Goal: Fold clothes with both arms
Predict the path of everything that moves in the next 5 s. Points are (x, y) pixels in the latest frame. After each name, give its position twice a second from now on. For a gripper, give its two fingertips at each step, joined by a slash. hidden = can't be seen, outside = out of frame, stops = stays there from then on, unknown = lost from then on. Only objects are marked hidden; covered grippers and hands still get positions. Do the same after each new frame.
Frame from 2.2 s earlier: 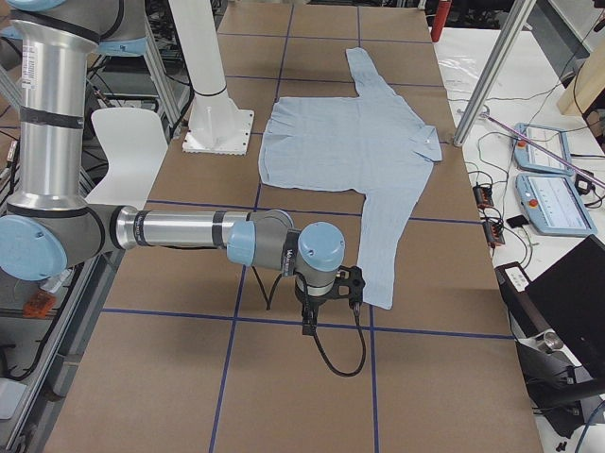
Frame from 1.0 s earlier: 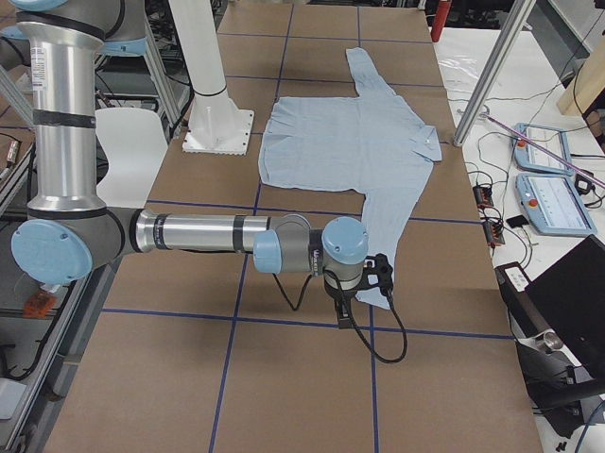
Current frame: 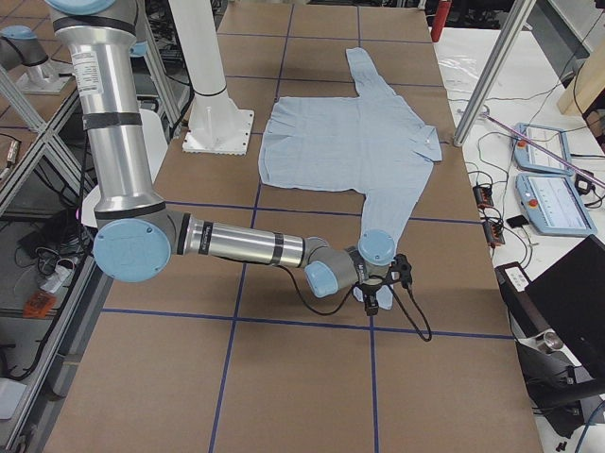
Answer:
light blue shirt: (356, 155) (356, 155) (356, 155) (356, 155) (356, 155) (356, 153) (355, 151) (352, 145) (351, 141) stops
robot's right gripper: (362, 281)/(368, 309) (364, 282)/(369, 308) (361, 290)/(364, 308) (361, 291)/(364, 306) (367, 292)/(367, 297) (377, 271)/(377, 271) (394, 205)/(394, 205) (396, 124)/(396, 125) (383, 96)/(383, 97) (377, 98)/(377, 98) (369, 101)/(370, 107)

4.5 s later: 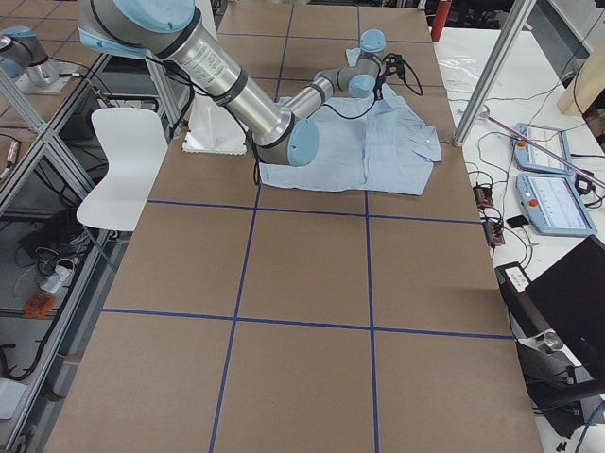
robot's left gripper: outside outside outside (354, 3)/(353, 11) (352, 21)/(351, 28) (357, 36)/(356, 44) (359, 44)/(357, 51) (358, 46)/(357, 52) (357, 48)/(357, 52) (358, 50)/(358, 51) (361, 49)/(361, 49)
robot's right gripper: (377, 99)/(377, 99) (368, 100)/(369, 106) (362, 87)/(367, 102) (361, 97)/(365, 113) (363, 118)/(367, 134) (362, 128)/(367, 145) (361, 130)/(366, 147) (360, 131)/(365, 148) (360, 131)/(365, 148) (361, 132)/(366, 149) (363, 136)/(369, 154)

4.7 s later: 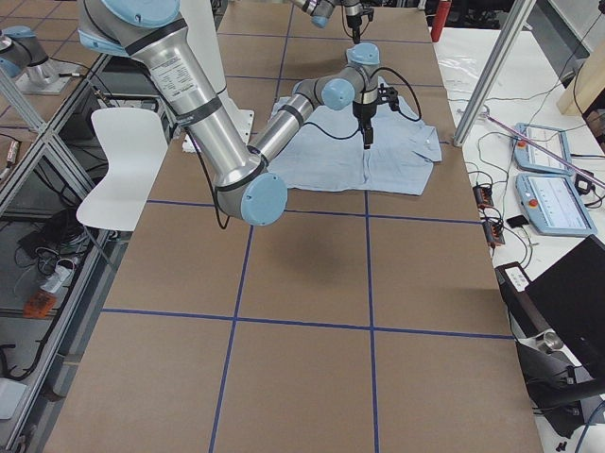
robot's left gripper: (358, 51)/(358, 51) (365, 48)/(365, 49) (382, 42)/(382, 42) (385, 44)/(385, 44) (392, 55)/(392, 55) (392, 76)/(392, 76) (385, 111)/(385, 111) (378, 134)/(378, 135) (375, 144)/(375, 144) (372, 141)/(377, 144) (370, 113)/(375, 118)
robot's right gripper: (361, 132)/(367, 149) (363, 143)/(368, 160) (354, 169)/(361, 187) (350, 186)/(355, 206) (349, 192)/(354, 212) (349, 194)/(353, 214) (349, 195)/(353, 215) (350, 194)/(354, 214) (352, 191)/(357, 211) (353, 187)/(359, 208) (345, 169)/(349, 189)

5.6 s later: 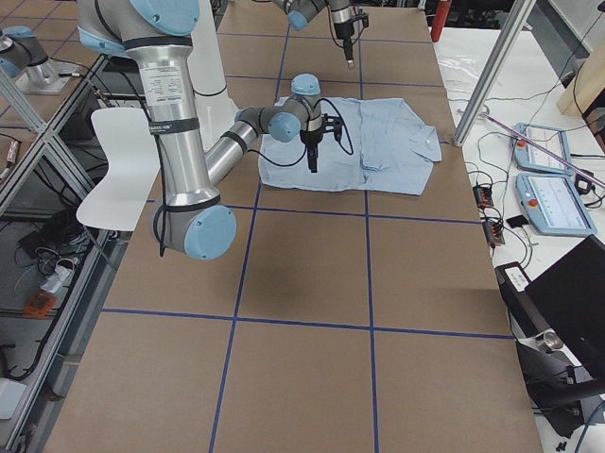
robot's left gripper: (350, 60)/(350, 68) (337, 45)/(335, 53) (337, 46)/(334, 54) (337, 47)/(334, 54) (337, 47)/(335, 54) (338, 47)/(335, 55) (338, 48)/(336, 55) (339, 48)/(336, 56) (339, 50)/(337, 58) (313, 73)/(314, 81) (288, 96)/(288, 104)
robot's right gripper: (313, 155)/(312, 173) (286, 167)/(285, 185) (274, 174)/(271, 191) (267, 177)/(265, 190) (266, 180)/(264, 189) (268, 181)/(267, 190) (269, 184)/(268, 192) (269, 186)/(268, 188) (271, 182)/(271, 182) (276, 173)/(276, 173) (280, 169)/(280, 169)

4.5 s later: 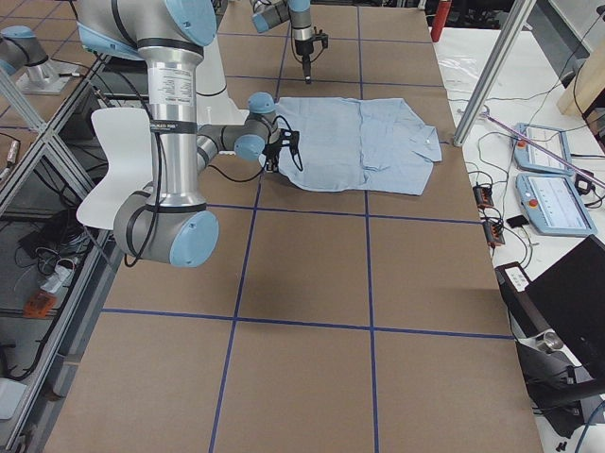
light blue shirt: (351, 144) (351, 144) (352, 144) (352, 144) (352, 144) (353, 144) (354, 143) (356, 143) (360, 143) (364, 142) (372, 142)
robot's left gripper: (310, 76)/(310, 84) (287, 97)/(287, 105) (285, 98)/(286, 106) (285, 97)/(286, 104) (284, 98)/(285, 105) (285, 101)/(285, 102) (286, 94)/(286, 94) (292, 88)/(292, 88) (293, 87)/(293, 87) (305, 79)/(305, 79) (333, 65)/(333, 65)
robot's right gripper: (276, 172)/(276, 172) (280, 169)/(280, 169) (280, 168)/(280, 168) (281, 168)/(281, 168) (282, 169)/(282, 169) (282, 170)/(282, 170) (285, 170)/(285, 170) (290, 169)/(290, 169) (295, 168)/(295, 168) (306, 163)/(306, 163) (337, 154)/(337, 154)

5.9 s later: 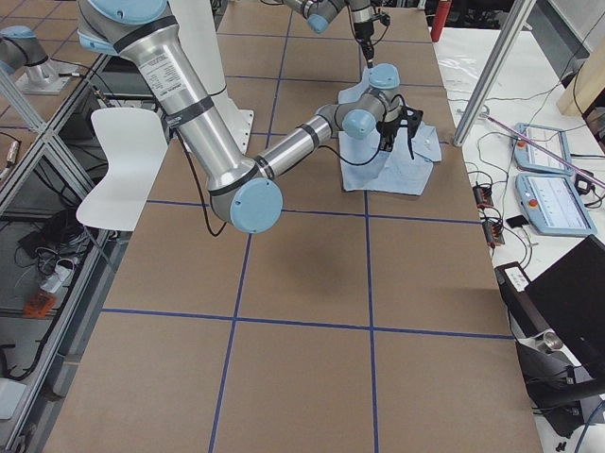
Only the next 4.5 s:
robot's left gripper: (383, 71)/(383, 71) (395, 84)/(395, 84) (399, 89)/(399, 89) (400, 85)/(401, 85) (396, 62)/(402, 66) (393, 55)/(399, 60) stops
robot's right gripper: (402, 154)/(402, 154) (408, 164)/(408, 164) (409, 169)/(409, 169) (410, 168)/(409, 168) (400, 167)/(398, 182) (369, 168)/(366, 188) (354, 178)/(352, 196) (357, 184)/(356, 194) (355, 185)/(354, 194) (354, 188)/(354, 188)

